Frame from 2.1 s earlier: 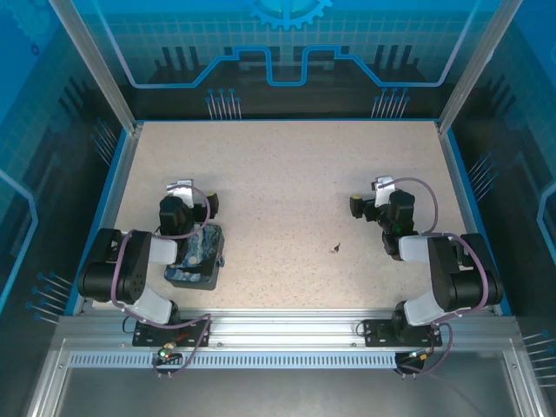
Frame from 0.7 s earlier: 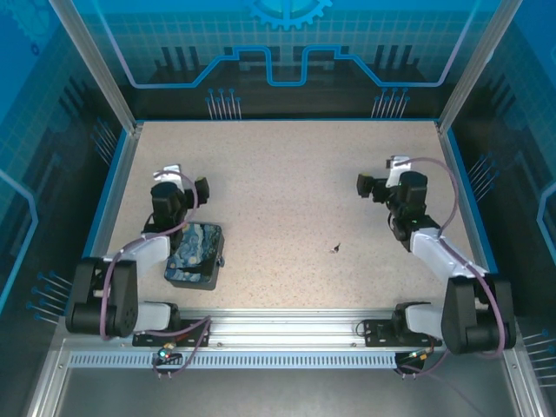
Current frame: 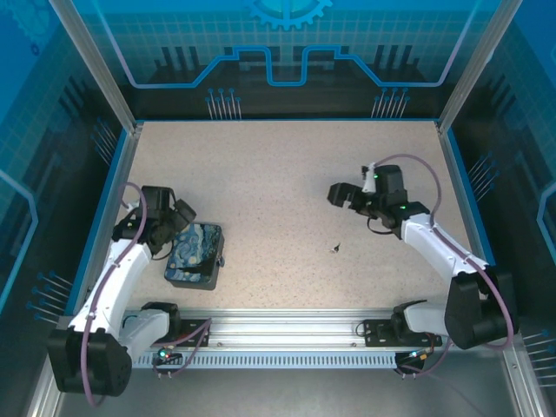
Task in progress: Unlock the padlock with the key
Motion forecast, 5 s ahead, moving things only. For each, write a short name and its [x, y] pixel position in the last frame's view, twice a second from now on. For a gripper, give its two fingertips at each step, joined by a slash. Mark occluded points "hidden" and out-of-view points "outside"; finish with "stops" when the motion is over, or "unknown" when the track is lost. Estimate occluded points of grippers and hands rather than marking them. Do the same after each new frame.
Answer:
Starry Night tin box: [195, 255] [205, 254] [247, 250] [256, 247] [259, 246] [274, 241] [289, 236] [289, 234] [281, 229] [281, 226] [280, 219]
small blue padlock: [222, 262] [230, 262] [266, 265] [271, 267] [271, 267] [278, 263] [284, 259] [285, 256] [283, 254] [282, 251] [279, 243]
robot's left gripper: [161, 237]/[185, 214] [173, 249]/[195, 226] [237, 220]/[261, 203] [224, 205]/[250, 188] [203, 258]/[227, 239] [232, 249]/[255, 230] [263, 212]/[285, 194] [251, 215]/[271, 195] [246, 213]/[264, 193] [251, 215]/[269, 195] [253, 202]/[271, 182]
robot's right gripper: [332, 193]/[356, 201] [305, 200]/[331, 202] [296, 213]/[323, 212] [300, 214]/[327, 216] [294, 213]/[321, 215] [297, 220]/[323, 223] [302, 227]/[327, 230] [296, 223]/[320, 231] [291, 207]/[313, 218] [290, 211]/[312, 224] [288, 200]/[309, 216]

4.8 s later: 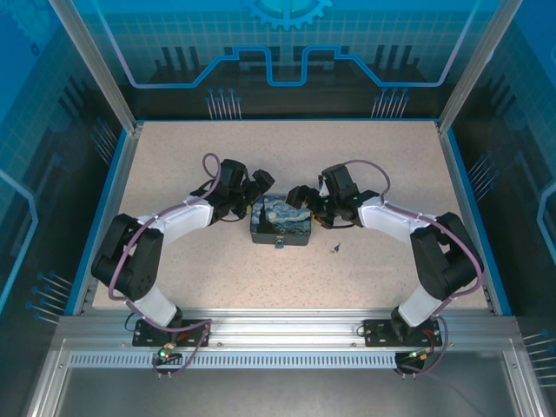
Starry Night tin box: [281, 220] [280, 218] [282, 218] [282, 218] [282, 218] [283, 217] [285, 213] [289, 208] stops
small blue padlock: [279, 244] [279, 242] [282, 242] [283, 242] [283, 242] [284, 242] [286, 237] [292, 232] stops
robot's left gripper: [253, 204]/[271, 184] [253, 203]/[271, 183] [251, 206]/[268, 185] [236, 203]/[254, 183] [231, 220]/[249, 200] [244, 234]/[264, 216] [257, 216]/[278, 198] [257, 213]/[277, 195] [237, 212]/[257, 193] [235, 217]/[255, 198] [236, 217]/[255, 198]
robot's right gripper: [288, 203]/[309, 217] [289, 198]/[309, 214] [292, 193]/[314, 208] [314, 213]/[335, 221] [317, 241]/[333, 242] [306, 242]/[322, 243] [300, 231]/[316, 231] [299, 226]/[318, 227] [311, 241]/[334, 241] [312, 246]/[334, 246] [314, 255]/[336, 254]

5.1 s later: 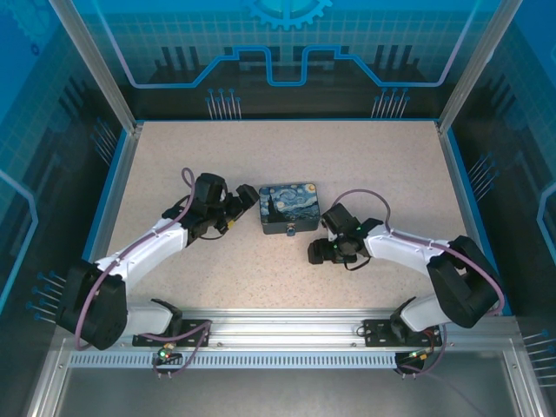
robot's right gripper: [314, 257]/[335, 257] [318, 262]/[332, 261] [319, 263]/[331, 261] [316, 265]/[335, 261] [317, 267]/[335, 264] [322, 265]/[337, 261] stops

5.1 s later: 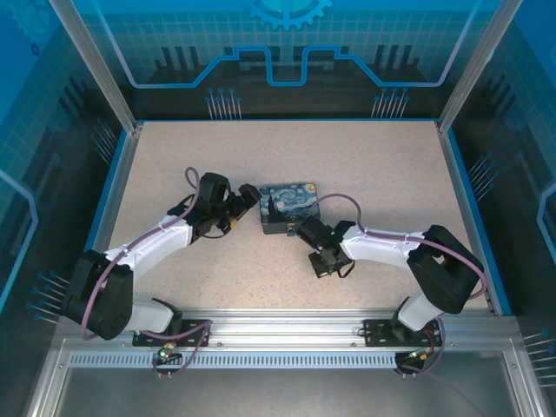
small silver key on a ring: hidden hidden hidden hidden [297, 207] [298, 199] [299, 197] [299, 198] [301, 200] [304, 201] [297, 191]
robot's left gripper: [238, 217]/[257, 198] [238, 216]/[257, 197] [238, 216]/[257, 197] [252, 212]/[266, 199] [284, 209]/[290, 204] [294, 201]/[297, 197] [298, 198]/[299, 196] [299, 202]/[300, 199] [302, 204]/[302, 203] [305, 205]/[305, 205] [295, 192]/[295, 192]
robot's right gripper: [327, 266]/[327, 266] [318, 254]/[318, 254] [311, 246]/[311, 246] [307, 221]/[308, 221] [295, 200]/[295, 200] [297, 193]/[297, 193] [299, 192]/[299, 192] [298, 194]/[298, 194] [297, 194]/[298, 194] [301, 185]/[312, 192] [314, 197]/[321, 203]

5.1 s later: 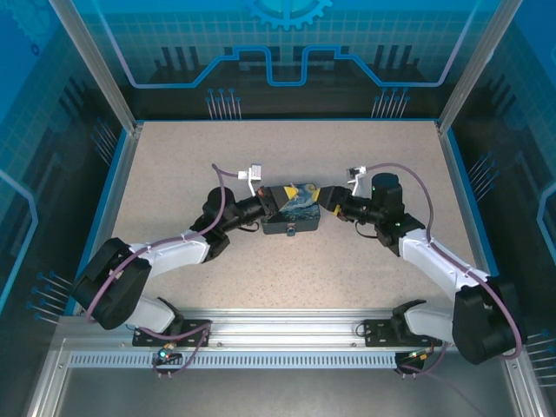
robot's left gripper: [295, 192]/[295, 192] [294, 191]/[294, 191] [293, 189]/[293, 189] [292, 189]/[293, 189] [292, 190]/[292, 190] [292, 190]/[292, 190] [291, 191]/[292, 190] [277, 188]/[283, 182] [283, 187]/[289, 181] [291, 188]/[295, 184] [294, 189]/[297, 186]
robot's right gripper: [314, 195]/[321, 201] [307, 183]/[313, 186] [300, 182]/[303, 187] [296, 184]/[298, 187] [296, 185]/[297, 187] [294, 185]/[294, 186] [294, 186]/[294, 186] [299, 188]/[299, 188] [300, 192]/[300, 192] stops

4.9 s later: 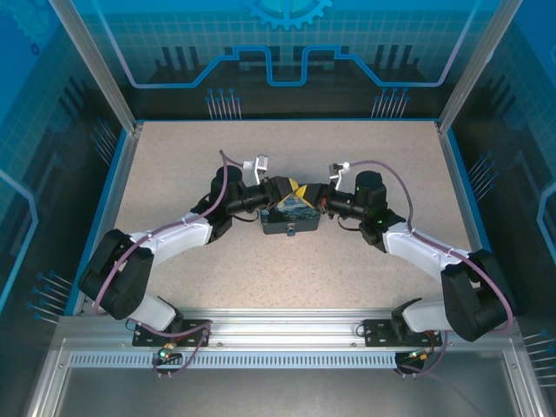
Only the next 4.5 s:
small silver key on a ring: [295, 193] [295, 193] [290, 190] [281, 186] [277, 184] [274, 182] [271, 182] [269, 182] stops
robot's left gripper: [294, 189]/[297, 186] [296, 186]/[296, 186] [290, 180]/[290, 180] [279, 175]/[279, 175] [274, 177]/[274, 177] [269, 173]/[269, 173] [266, 174]/[266, 173] stops
robot's right gripper: [298, 192]/[298, 193] [298, 192]/[298, 192] [311, 189]/[324, 201] [315, 179]/[327, 191] [285, 168]/[289, 175] [275, 172]/[277, 177] [271, 175]/[273, 179] [271, 180]/[272, 183] stops

